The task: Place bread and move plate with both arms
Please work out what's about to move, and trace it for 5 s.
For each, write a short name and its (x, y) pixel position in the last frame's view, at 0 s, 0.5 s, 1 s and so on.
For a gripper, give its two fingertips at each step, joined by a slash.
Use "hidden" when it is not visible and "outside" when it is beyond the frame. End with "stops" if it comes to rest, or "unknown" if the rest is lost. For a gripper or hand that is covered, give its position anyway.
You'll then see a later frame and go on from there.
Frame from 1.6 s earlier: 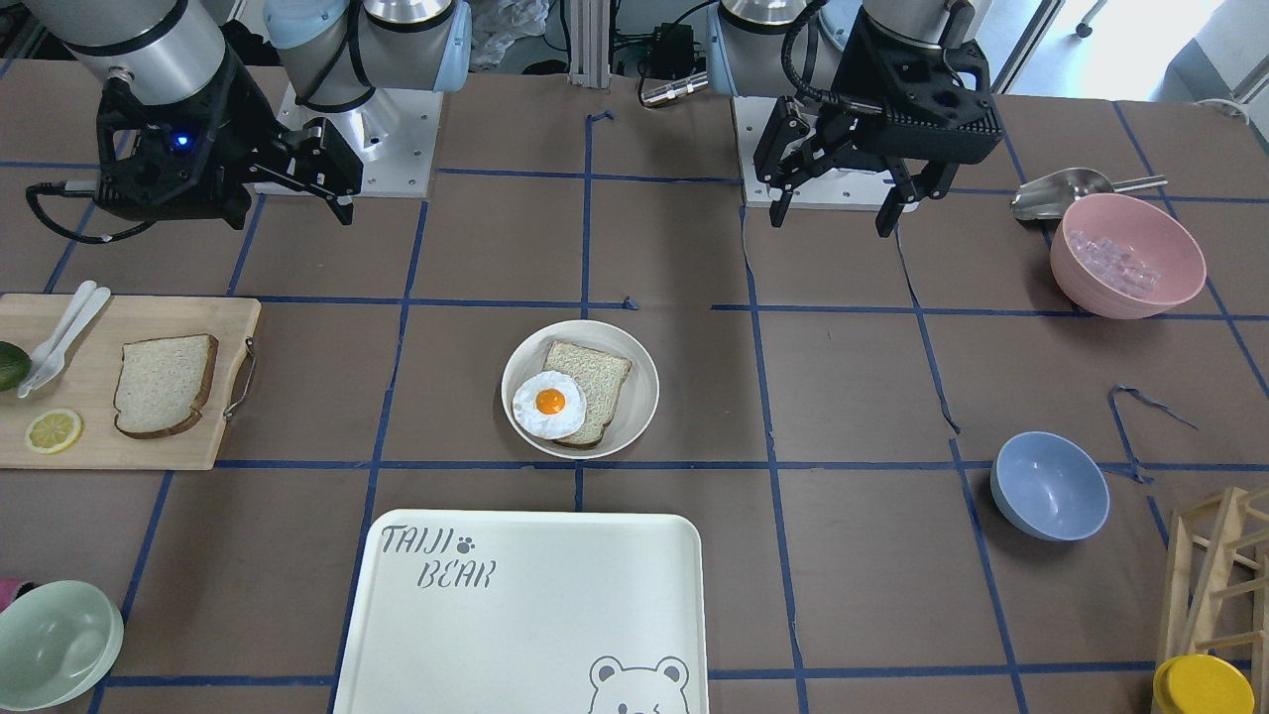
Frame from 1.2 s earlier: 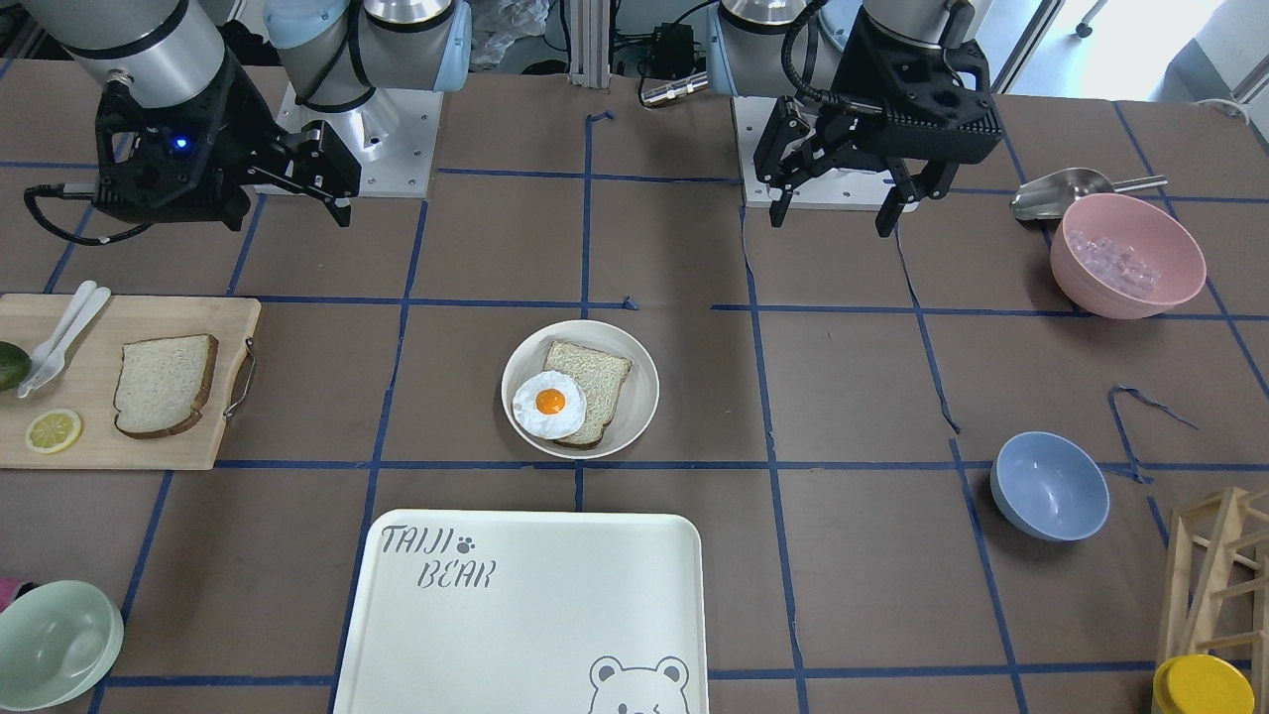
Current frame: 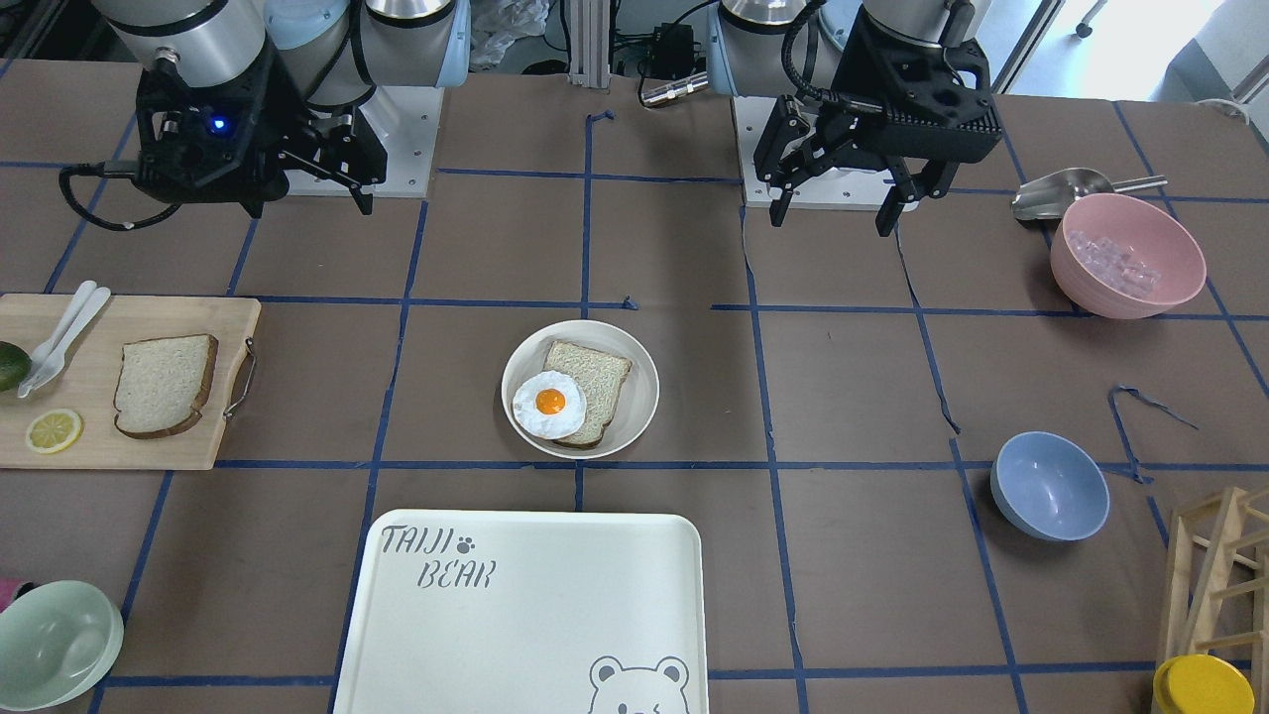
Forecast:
robot's right gripper: (372, 207)/(271, 209) (365, 211)/(264, 211) (363, 212)/(261, 211) (322, 239)/(222, 231) (240, 302)/(156, 287) (201, 375)/(132, 362) (203, 412)/(141, 398) (206, 417)/(153, 405) (204, 418)/(158, 407) (206, 416)/(167, 406) (207, 419)/(169, 410)

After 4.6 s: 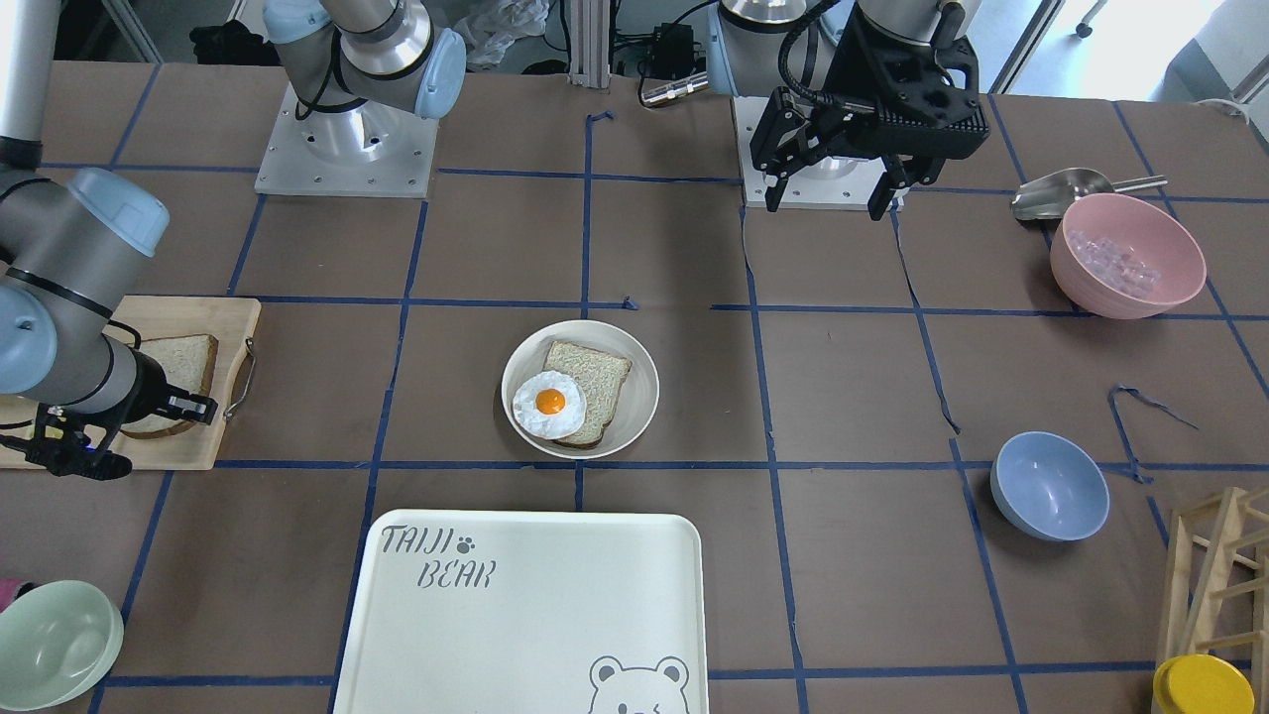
dark-crusted bread slice: (165, 385) (165, 385) (159, 382) (152, 375) (160, 365) (177, 353) (265, 340) (415, 335) (542, 346) (563, 359) (567, 357)
robot's right gripper: (206, 417)/(168, 407) (206, 419)/(171, 410) (188, 412)/(182, 410) (175, 399)/(172, 398) (166, 376)/(164, 376) (170, 346)/(168, 346) (294, 332)/(291, 331) (483, 327)/(481, 325) (558, 354)/(557, 352) (564, 366)/(563, 364) (568, 367)/(567, 365)

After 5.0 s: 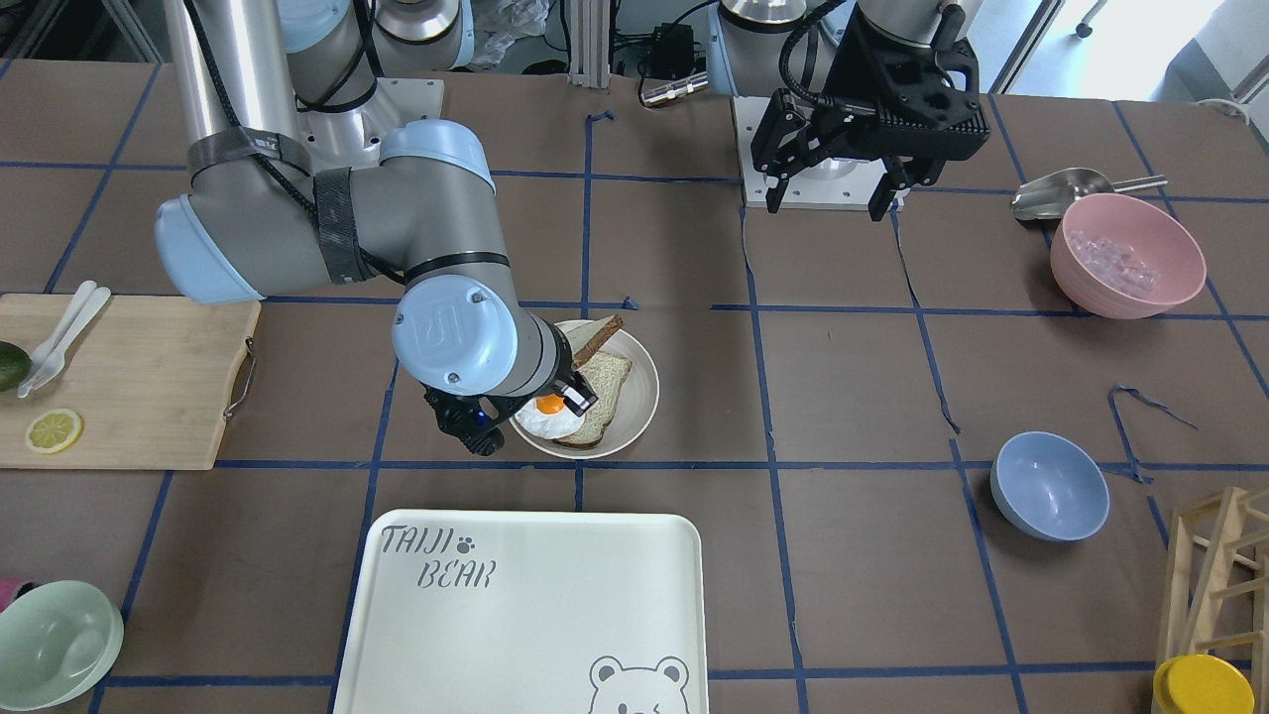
dark-crusted bread slice: (567, 357) (571, 376) (575, 394) (575, 396) (575, 397) (575, 397) (575, 397) (575, 397) (575, 397) (576, 396) (590, 389)
robot's left gripper: (869, 212)/(775, 206) (869, 212)/(775, 206) (869, 212)/(775, 206) (869, 212)/(775, 206) (867, 218)/(773, 213) (845, 258)/(760, 260) (769, 308)/(697, 322) (703, 342)/(641, 359) (689, 335)/(630, 353) (677, 347)/(636, 362) (659, 365)/(648, 369)
robot's right gripper: (569, 368)/(567, 367) (576, 404)/(575, 403) (587, 421)/(554, 387) (524, 411)/(457, 369) (452, 300)/(360, 294) (391, 251)/(290, 262) (342, 248)/(237, 255) (338, 239)/(232, 245) stops

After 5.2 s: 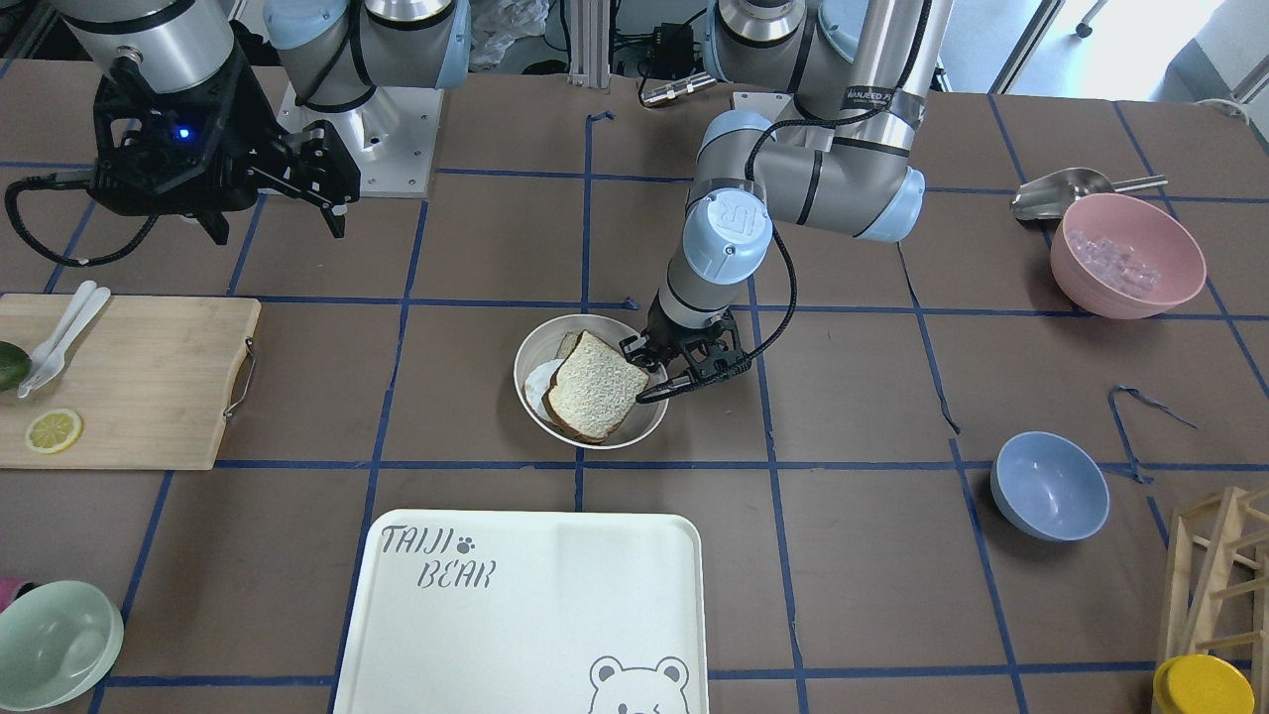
dark-crusted bread slice: (595, 387) (589, 402) (578, 419) (555, 444) (532, 469) (517, 519) (516, 590) (518, 611) (521, 627) stops
round white plate: (591, 381) (585, 393) (574, 409) (551, 434) (528, 459) (513, 509) (512, 578) (514, 598) (516, 613) stops
fried egg: (561, 391) (554, 405) (542, 421) (516, 446) (490, 471) (472, 521) (469, 590) (473, 610) (477, 625) stops
pale bread slice: (593, 383) (587, 395) (577, 411) (554, 435) (531, 460) (516, 507) (515, 572) (518, 592) (522, 607) stops
robot's left gripper: (656, 367)/(650, 370) (654, 376)/(648, 378) (649, 385)/(646, 386) (640, 403)/(637, 403) (615, 422)/(612, 422) (592, 481)/(589, 481) (602, 551)/(599, 552) (602, 579)/(599, 580) (604, 585)/(601, 586) (617, 582)/(596, 588) (649, 559)/(581, 577)

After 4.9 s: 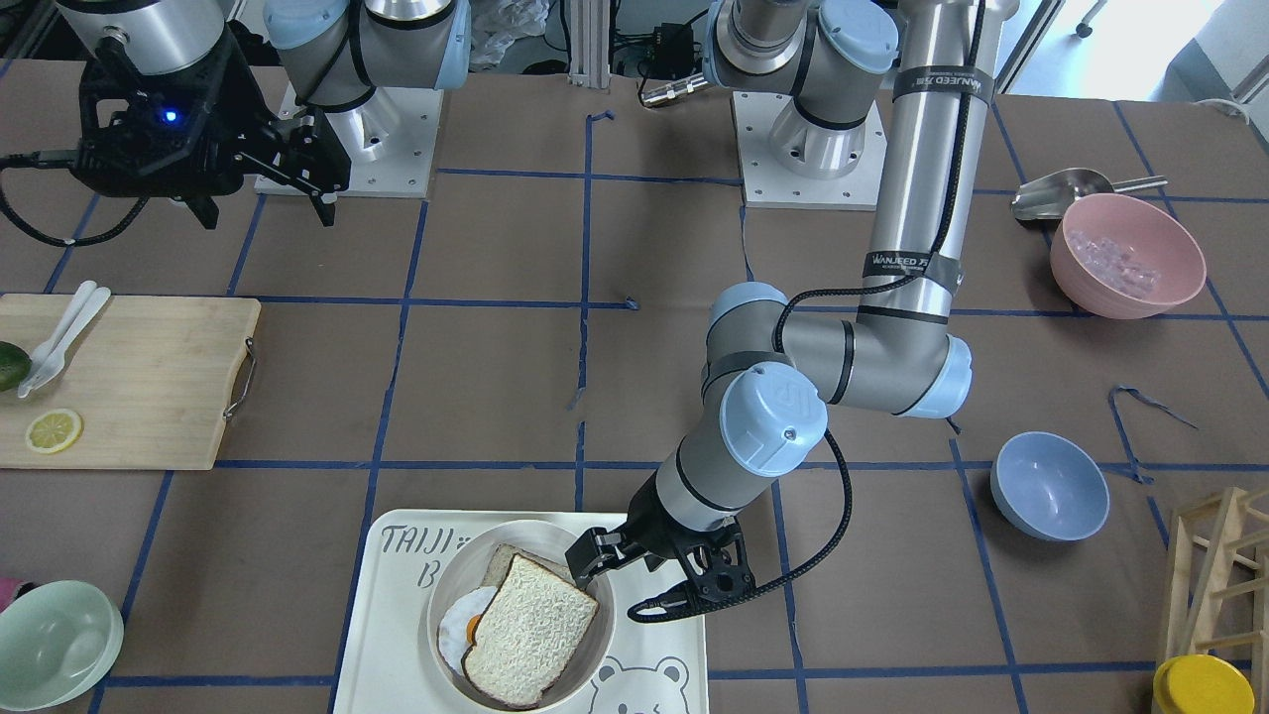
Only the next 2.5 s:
robot's left gripper: (643, 569)/(583, 585) (667, 480)/(592, 495) (724, 360)/(640, 366) (771, 267)/(674, 265) (806, 253)/(705, 241) (862, 246)/(758, 240)

